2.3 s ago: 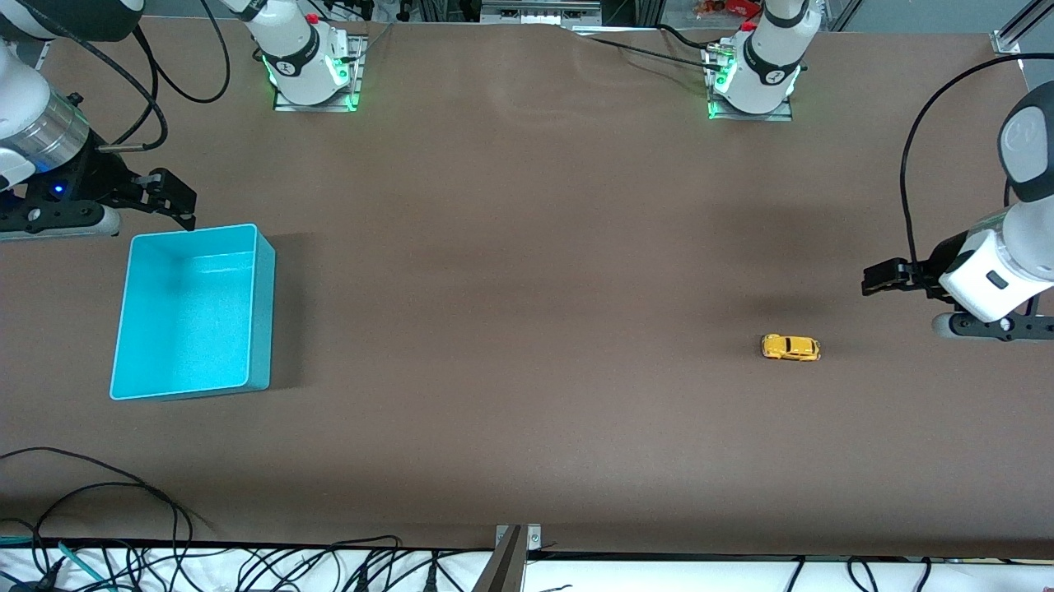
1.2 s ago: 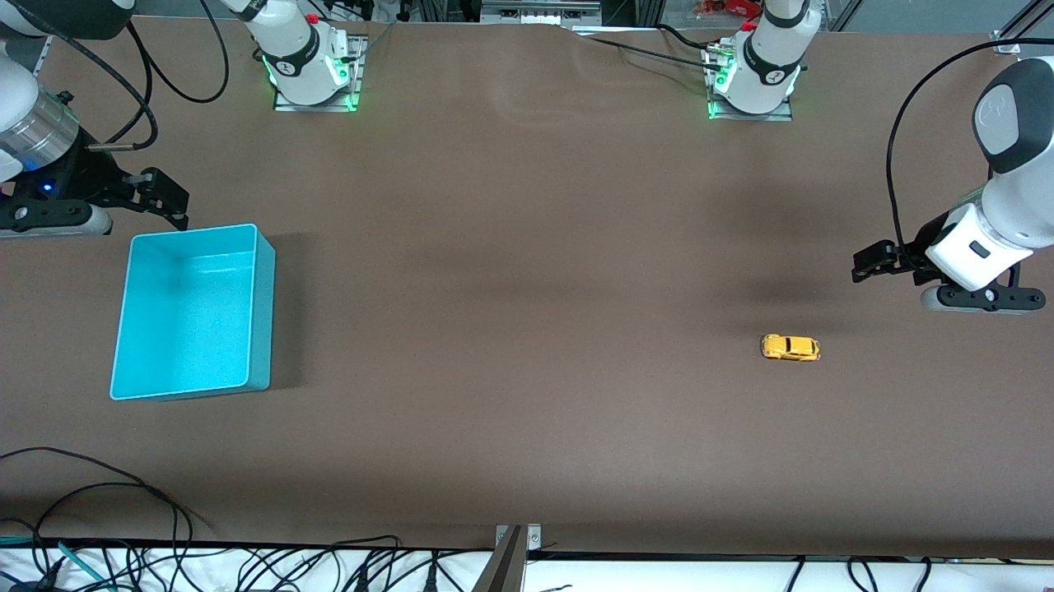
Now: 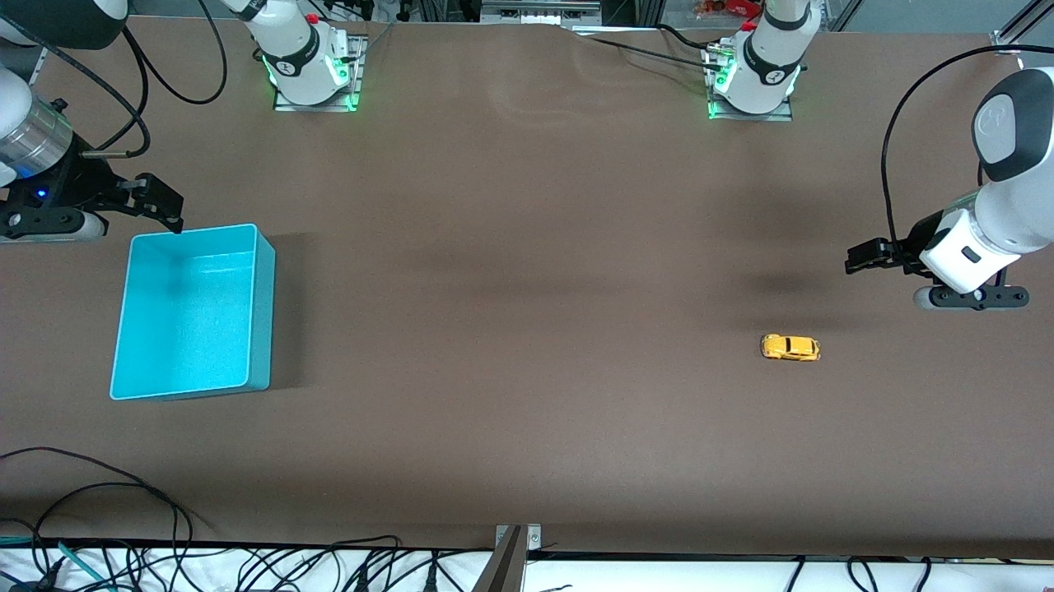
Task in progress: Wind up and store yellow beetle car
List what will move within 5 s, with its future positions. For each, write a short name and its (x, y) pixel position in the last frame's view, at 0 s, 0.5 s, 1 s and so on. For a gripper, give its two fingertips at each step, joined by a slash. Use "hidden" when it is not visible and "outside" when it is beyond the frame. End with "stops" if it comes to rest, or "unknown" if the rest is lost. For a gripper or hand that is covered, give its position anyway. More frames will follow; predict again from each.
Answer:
yellow toy beetle car: (790, 347) (790, 347) (790, 347) (790, 347) (790, 347) (790, 347) (790, 347) (790, 347) (783, 348) (753, 345) (742, 342)
robot's left gripper: (849, 267)/(902, 268) (846, 267)/(899, 266) (842, 286)/(885, 264) (834, 331)/(848, 288) (814, 350)/(815, 307) (803, 364)/(800, 322) (796, 366)/(792, 325) (792, 364)/(789, 333) (789, 361)/(787, 341) (747, 357)/(745, 336) (729, 351)/(727, 331)

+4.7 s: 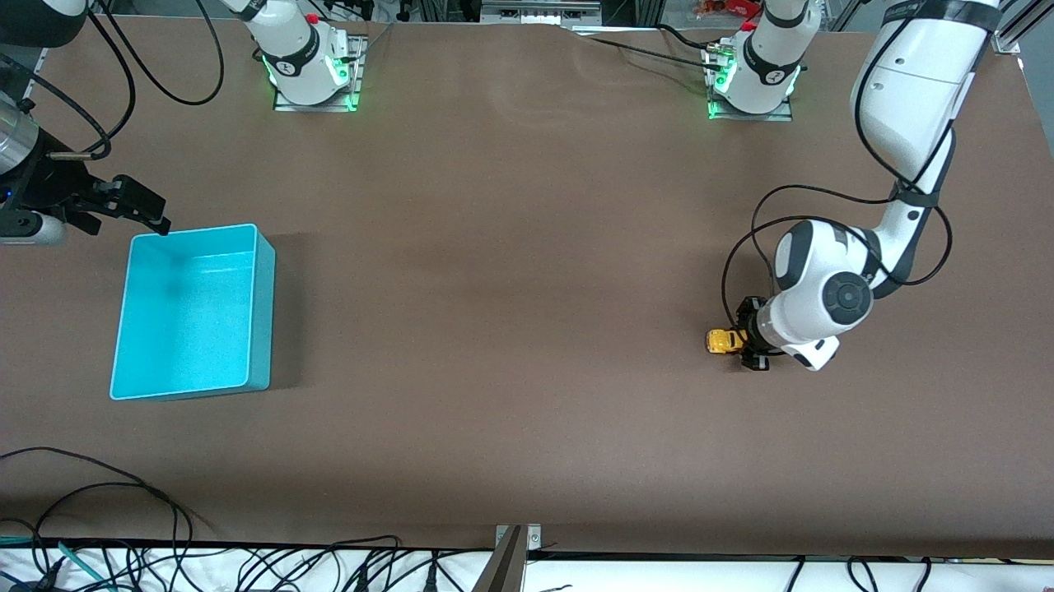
yellow toy beetle car: (736, 342) (747, 343) (757, 343) (775, 345) (793, 346) (808, 347) (813, 347) (817, 347) (819, 347) (820, 353) (749, 339)
robot's left gripper: (734, 352)/(732, 332) (731, 352)/(729, 331) (749, 353)/(746, 333) (777, 355)/(774, 335) (791, 356)/(787, 336) (808, 357)/(805, 337) (814, 358)/(812, 338) (816, 358)/(813, 338) (820, 373)/(814, 337) (830, 386)/(822, 344) (836, 380)/(828, 337)

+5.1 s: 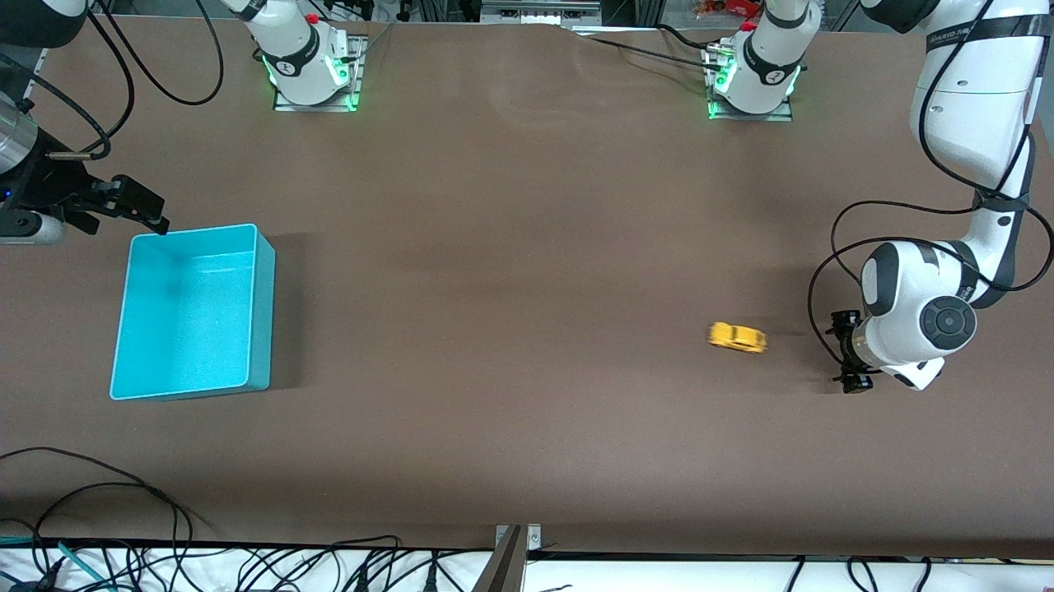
yellow toy beetle car: (738, 337) (546, 296) (340, 255) (301, 244) (301, 243) (301, 243) (301, 243) (301, 243) (301, 243) (301, 243) hidden
robot's left gripper: (836, 378)/(828, 335) (832, 376)/(826, 333) (831, 374)/(825, 331) (831, 374)/(825, 331) (830, 373)/(830, 329) (836, 363)/(852, 318) (835, 332)/(869, 296) (847, 287)/(896, 266) (856, 273)/(909, 259) stops
robot's right gripper: (99, 228)/(162, 229) (99, 228)/(162, 229) (98, 228)/(162, 229) (98, 228)/(162, 229) (98, 228)/(162, 229) (98, 228)/(162, 228) (109, 229)/(173, 228) (152, 242)/(211, 240) (189, 258)/(246, 248) (268, 274)/(315, 253) (302, 256)/(337, 225)

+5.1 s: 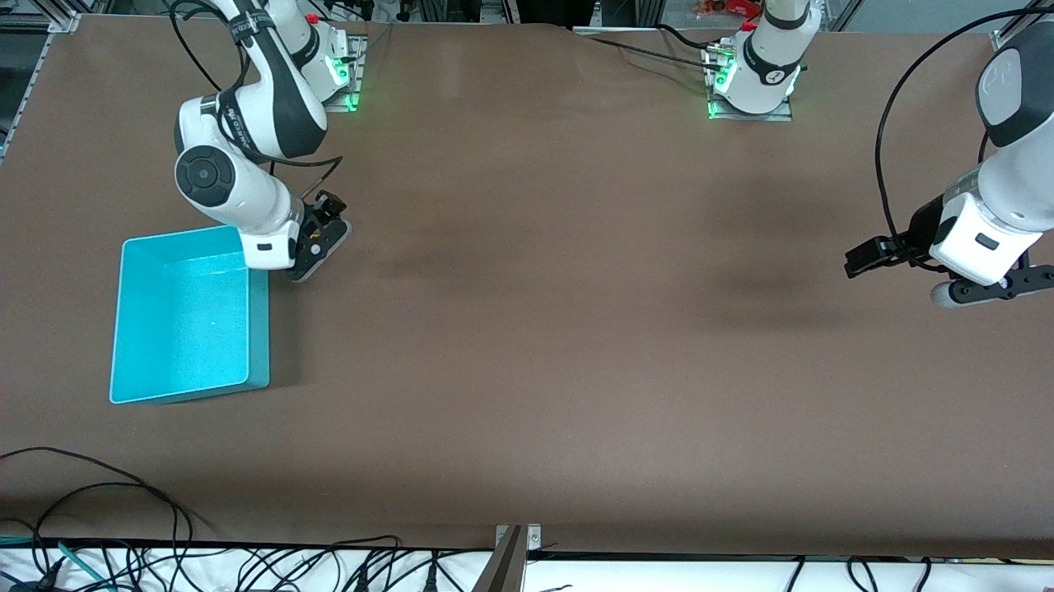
yellow toy beetle car: hidden (301, 243) (301, 243) (301, 243) (301, 243) (302, 247) (303, 252) (303, 253) (296, 254) (289, 255) (267, 265)
robot's right gripper: (303, 255)/(336, 221) (299, 256)/(314, 214) (279, 264)/(288, 222) (290, 262)/(298, 222) (285, 269)/(295, 230) (285, 271)/(295, 232) (293, 264)/(300, 238) (302, 263)/(306, 242) (304, 261)/(308, 238) (285, 263)/(288, 238) (257, 278)/(257, 253)

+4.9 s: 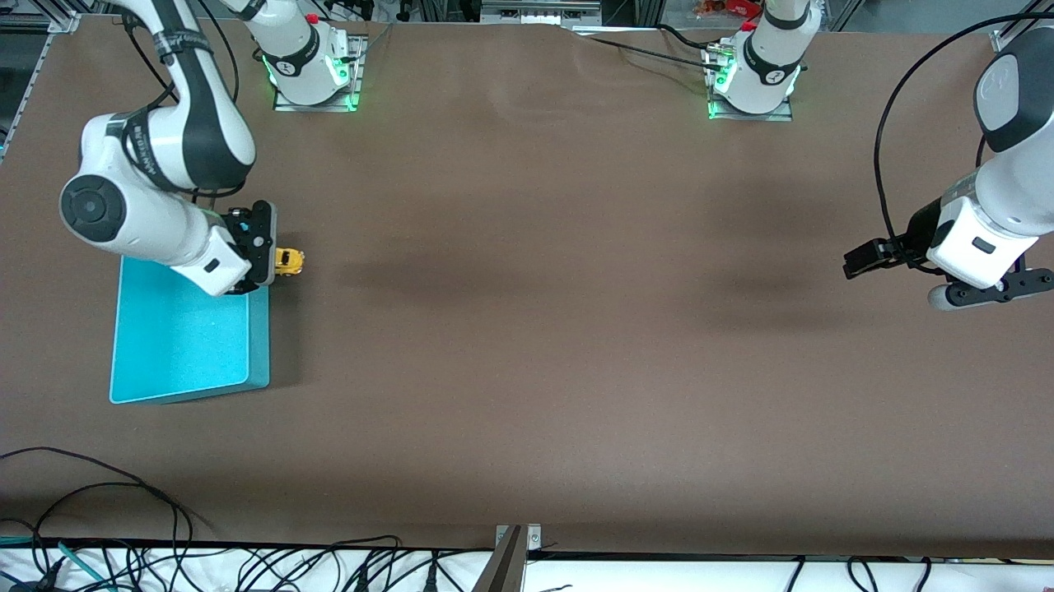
yellow toy beetle car: (277, 260) (230, 281) (194, 279) (195, 273) stops
robot's right gripper: (265, 272)/(267, 248) (220, 296)/(218, 271) (190, 292)/(185, 269) (197, 280)/(191, 259) (194, 281)/(187, 257) (180, 284)/(167, 242) (153, 285)/(149, 238) (154, 264)/(187, 219) (196, 229)/(251, 203) (176, 248)/(240, 230) (143, 253)/(210, 244)

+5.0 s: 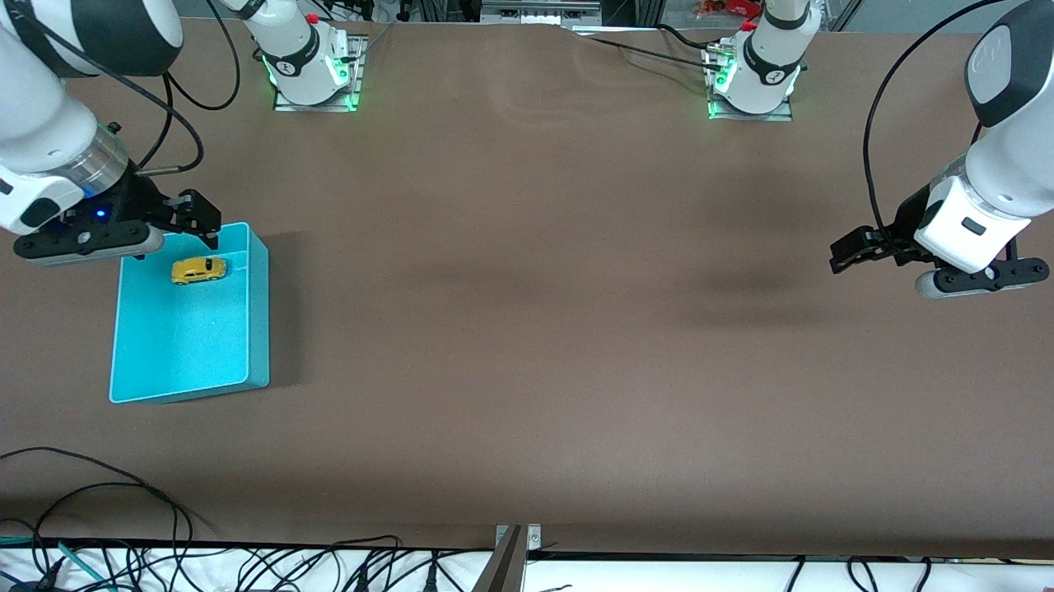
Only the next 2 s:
robot's right gripper: (144, 253)/(210, 244) (151, 252)/(211, 245) (146, 246)/(204, 241) (133, 248)/(194, 243) (117, 248)/(181, 244)

